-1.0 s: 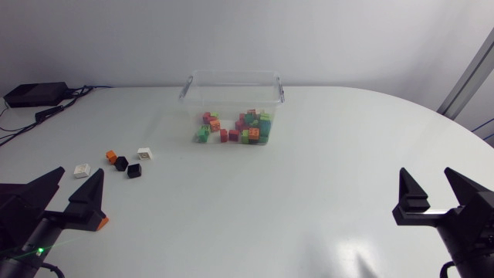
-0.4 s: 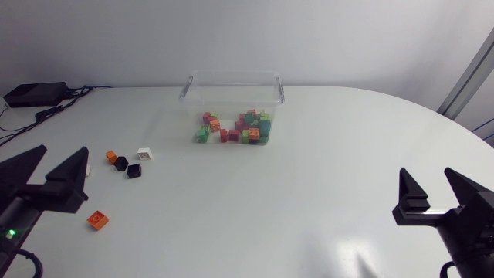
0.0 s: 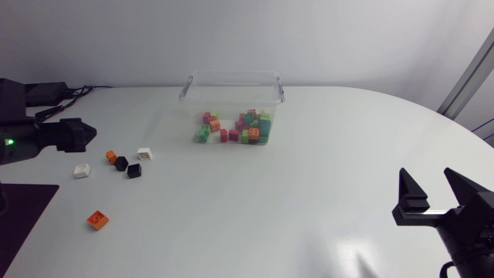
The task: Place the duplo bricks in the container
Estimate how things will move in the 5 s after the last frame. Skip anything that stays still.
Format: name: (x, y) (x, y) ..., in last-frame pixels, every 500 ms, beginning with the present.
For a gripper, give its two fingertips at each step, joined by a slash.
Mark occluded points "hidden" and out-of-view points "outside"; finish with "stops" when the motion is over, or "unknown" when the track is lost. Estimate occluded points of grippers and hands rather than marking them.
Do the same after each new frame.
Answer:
orange duplo brick: (97, 220) (97, 220) (96, 219) (94, 217) (129, 169) (174, 109) (199, 79) (211, 122) (216, 131) stops
robot's left gripper: (64, 138)/(101, 137) (83, 196)/(105, 212) (91, 212)/(104, 224) (95, 218)/(101, 223) (121, 167)/(128, 172) (174, 106)/(182, 110) (198, 79)/(207, 82) (195, 80)/(216, 88) (128, 79)/(148, 99) (135, 130)/(137, 156) (144, 137)/(143, 161)

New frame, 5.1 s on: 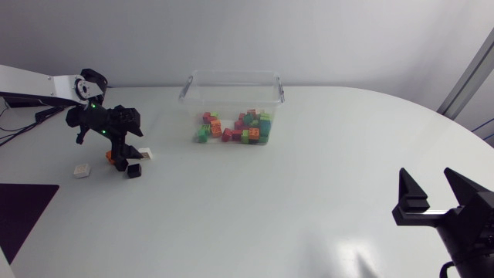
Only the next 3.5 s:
white duplo brick: (144, 154) (144, 154) (144, 147) (160, 117) (205, 68) (215, 70) (215, 129) (210, 135)
robot's left gripper: (144, 137)/(144, 160) (148, 142)/(147, 162) (146, 156)/(145, 161) (154, 108)/(155, 114) (204, 71)/(209, 75) (209, 63)/(216, 65) (205, 70)/(226, 77) (141, 72)/(164, 91)

